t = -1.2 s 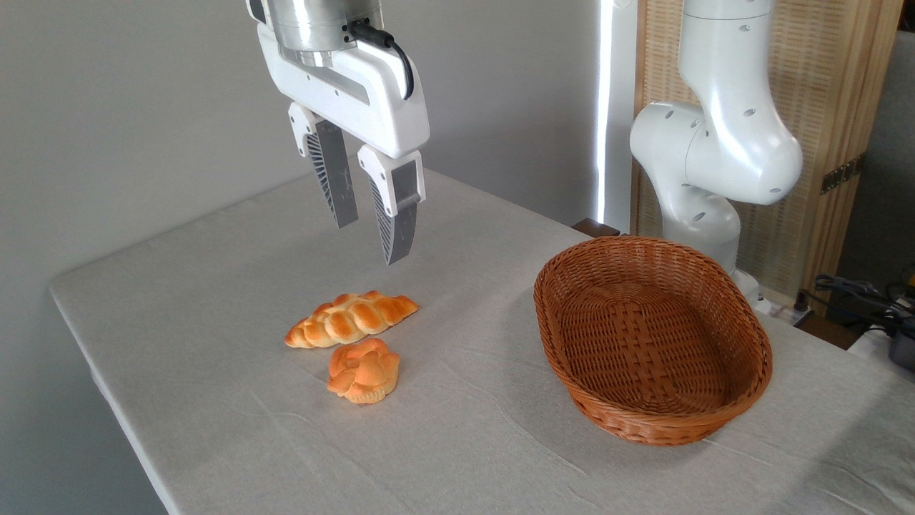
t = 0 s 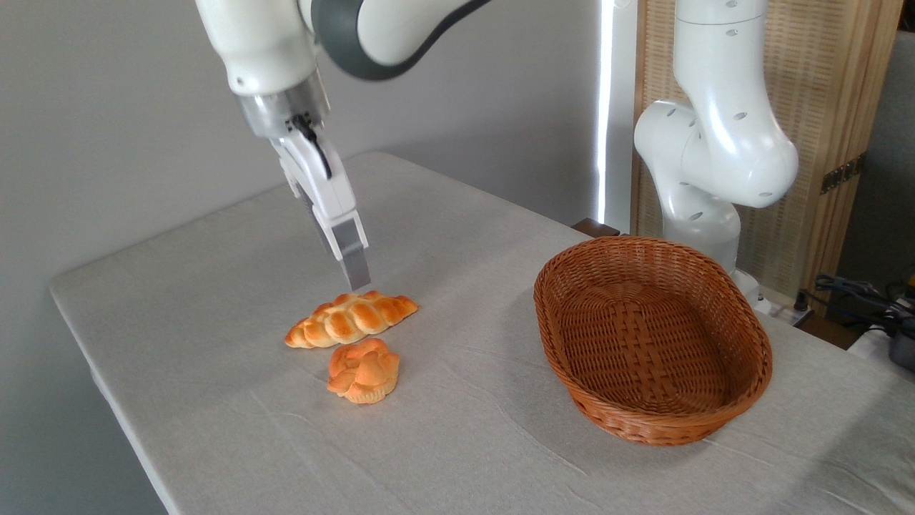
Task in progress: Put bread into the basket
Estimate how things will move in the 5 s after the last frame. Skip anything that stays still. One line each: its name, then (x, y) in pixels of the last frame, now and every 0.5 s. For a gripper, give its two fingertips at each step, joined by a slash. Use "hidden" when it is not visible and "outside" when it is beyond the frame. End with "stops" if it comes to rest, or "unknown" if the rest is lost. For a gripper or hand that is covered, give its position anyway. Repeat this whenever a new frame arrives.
long braided bread: (350, 319) (350, 319) (350, 319) (329, 305) (441, 254) (544, 256) (636, 273) (624, 273) (622, 296) (623, 312) (623, 312)
robot gripper: (362, 288)/(339, 256) (363, 321)/(343, 286) (362, 339)/(349, 310) (338, 314)/(326, 293) (449, 261)/(438, 242) (551, 264)/(539, 244) (642, 282)/(628, 262) (627, 286)/(615, 265) (615, 291)/(599, 264) (530, 252)/(506, 217) (408, 226)/(377, 186)

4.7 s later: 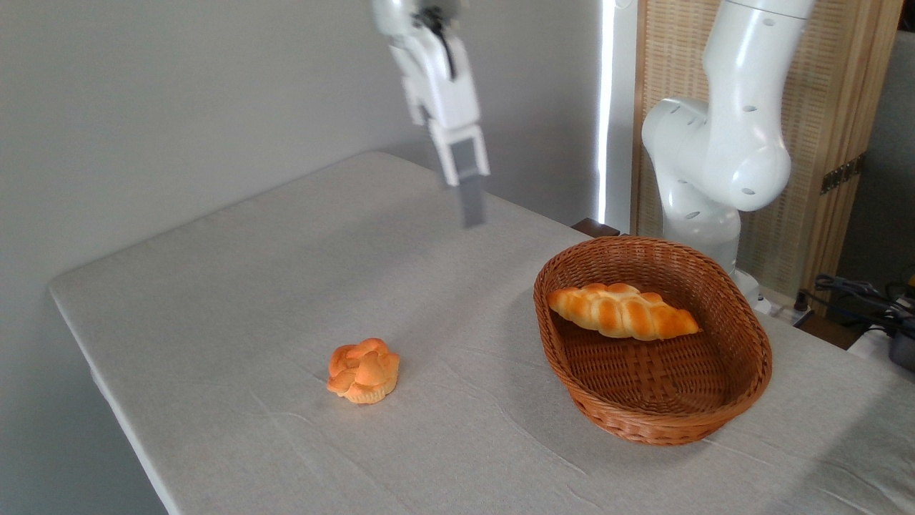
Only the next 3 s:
robot gripper: (475, 225)/(449, 187) (385, 226)/(351, 187) (385, 233)/(345, 199) (408, 257)/(362, 223) (406, 256)/(363, 223) (392, 261)/(349, 228) (388, 265)/(344, 232)

